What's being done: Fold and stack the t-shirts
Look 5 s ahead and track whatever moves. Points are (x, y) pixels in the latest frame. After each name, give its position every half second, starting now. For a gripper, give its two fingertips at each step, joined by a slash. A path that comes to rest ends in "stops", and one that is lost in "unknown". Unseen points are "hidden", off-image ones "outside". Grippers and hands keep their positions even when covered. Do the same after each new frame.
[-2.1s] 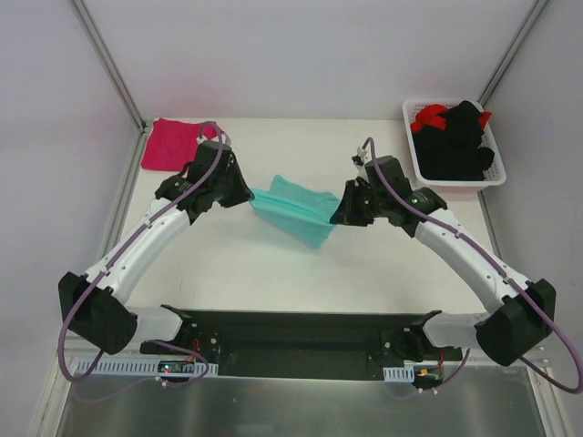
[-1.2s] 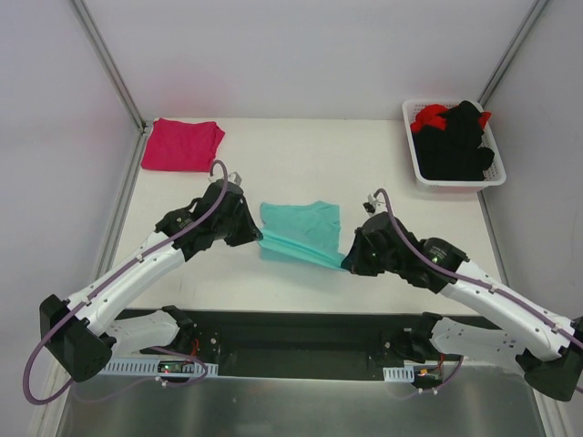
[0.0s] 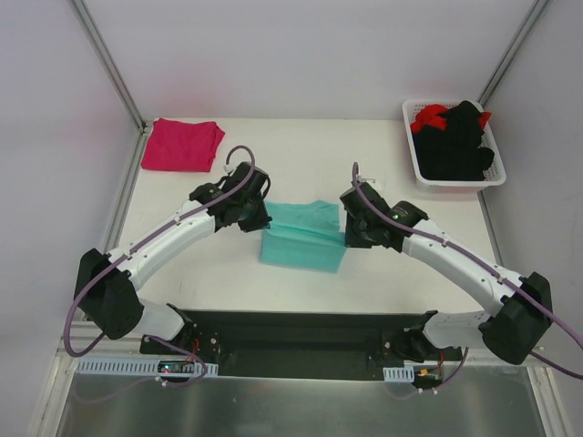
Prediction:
teal t-shirt: (302, 236) (299, 231) (297, 226) (296, 221) (295, 216) stops
robot's left gripper: (264, 224)/(265, 224) (254, 212)/(255, 212) (263, 202)/(263, 202) (253, 190)/(260, 188) (223, 177)/(249, 162) (243, 187)/(271, 174) (259, 171)/(285, 159) (249, 191)/(275, 179) (215, 185)/(243, 170) (217, 188)/(244, 173) (216, 192)/(244, 177)
robot's right gripper: (350, 241)/(350, 241) (336, 226)/(336, 226) (342, 216)/(342, 216) (334, 198)/(340, 198) (330, 178)/(343, 179) (326, 195)/(331, 195) (326, 187)/(328, 187) (317, 190)/(318, 190) (289, 184)/(289, 184) (282, 193)/(282, 193) (275, 193)/(275, 193)

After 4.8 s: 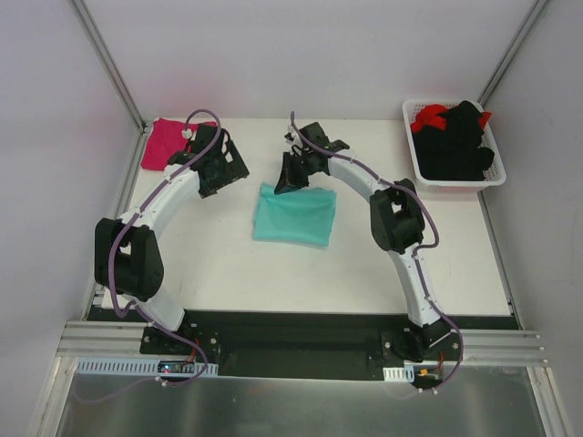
robot's left gripper: (217, 190)/(244, 175) (215, 195)/(243, 181) (223, 197)/(252, 184) (250, 182)/(275, 171) (265, 177)/(288, 167) (261, 176)/(285, 166) (265, 171)/(287, 160) (287, 182)/(300, 174) (286, 172)/(300, 165) (284, 172)/(298, 165) (271, 150)/(287, 144)
robot's right gripper: (277, 192)/(277, 192) (284, 187)/(284, 187) (295, 180)/(295, 180) (318, 190)/(318, 190) (326, 193)/(326, 193) (331, 206)/(331, 206) (335, 208)/(335, 208) (338, 211)/(338, 211) (339, 212)/(339, 212) (338, 215)/(338, 215) (336, 216)/(336, 216)

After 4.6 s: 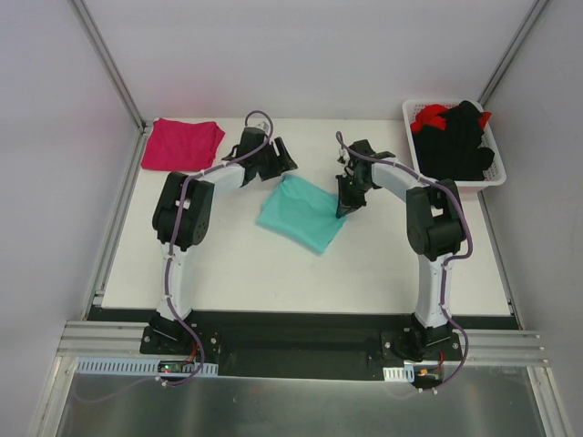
robot's left gripper: (281, 172)/(296, 165) (269, 150)/(286, 144) (276, 182)/(291, 175) (281, 180)/(296, 173) (288, 180)/(301, 172) (285, 186)/(298, 178) (274, 183)/(288, 176) (266, 182)/(280, 175) (262, 185)/(277, 179) (222, 198)/(241, 190) (203, 205)/(222, 195)
robot's right gripper: (338, 215)/(338, 215) (336, 216)/(336, 216) (336, 217)/(336, 217) (336, 217)/(336, 217) (336, 217)/(336, 217) (336, 217)/(336, 217) (336, 217)/(336, 217) (335, 217)/(335, 217) (318, 202)/(334, 202) (309, 214)/(309, 214) (298, 219)/(298, 219)

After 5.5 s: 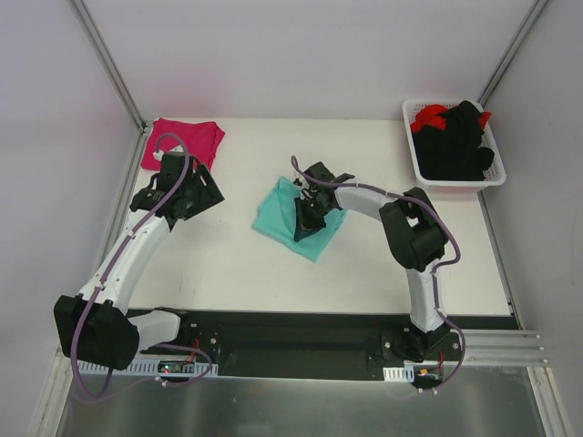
teal t-shirt: (300, 219) (304, 237) (308, 255) (309, 258) (309, 258) (309, 258) (307, 257) (305, 256) (303, 256) (306, 257) (308, 259)
robot's left gripper: (203, 207)/(222, 197) (203, 206)/(222, 196) (248, 203)/(260, 197) (291, 218)/(301, 215) (283, 226)/(295, 224) (281, 230)/(293, 228) (283, 234)/(295, 233) (286, 232)/(297, 230) (292, 234)/(303, 232) (265, 215)/(274, 213) (269, 202)/(278, 201)
robot's right gripper: (296, 239)/(296, 239) (311, 270)/(311, 270) (312, 256)/(312, 256) (330, 267)/(330, 267) (343, 279)/(343, 279) (344, 280)/(344, 280) (344, 280)/(344, 280) (343, 281)/(343, 281) (338, 278)/(338, 278) (340, 279)/(340, 279) (344, 282)/(344, 282)

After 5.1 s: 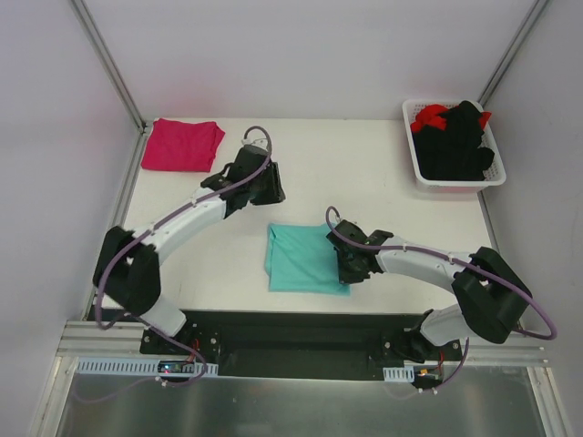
robot's left gripper: (274, 196)/(284, 195) (282, 242)/(291, 242) (283, 240)/(291, 240) (267, 226)/(275, 225) (271, 190)/(280, 189) (305, 210)/(313, 209) (312, 216)/(319, 214) (308, 228)/(316, 227) (309, 228)/(316, 226) (286, 205)/(293, 203) (247, 171)/(258, 168)
robot's right gripper: (344, 282)/(344, 282) (344, 282)/(344, 282) (345, 283)/(345, 283) (346, 283)/(346, 283) (346, 283)/(346, 283) (346, 283)/(346, 283) (346, 283)/(346, 283) (346, 283)/(346, 283) (346, 283)/(346, 283) (348, 284)/(348, 284) (335, 265)/(359, 263)

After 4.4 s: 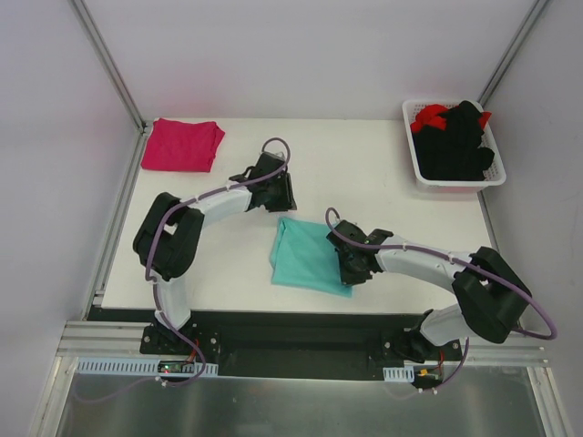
folded pink t-shirt: (181, 146) (181, 146) (181, 146) (181, 146) (181, 146) (182, 146) (184, 146) (185, 147) (185, 170) (212, 204) (234, 220)
robot's left gripper: (290, 209)/(297, 207) (256, 175)/(265, 173) (194, 145)/(215, 136) (175, 142)/(199, 131) (170, 149)/(194, 136) (171, 155)/(190, 137) (176, 140)/(194, 121) (189, 152)/(201, 130) (188, 177)/(199, 152) (214, 215)/(228, 190) (250, 228)/(266, 203)
robot's right gripper: (347, 283)/(347, 283) (335, 267)/(357, 265) (347, 265)/(374, 263) (353, 273)/(381, 271) (347, 268)/(376, 266) (349, 268)/(377, 266) (348, 268)/(377, 266) (347, 264)/(376, 262) (350, 264)/(378, 262) (355, 268)/(381, 266) (366, 277)/(393, 274)

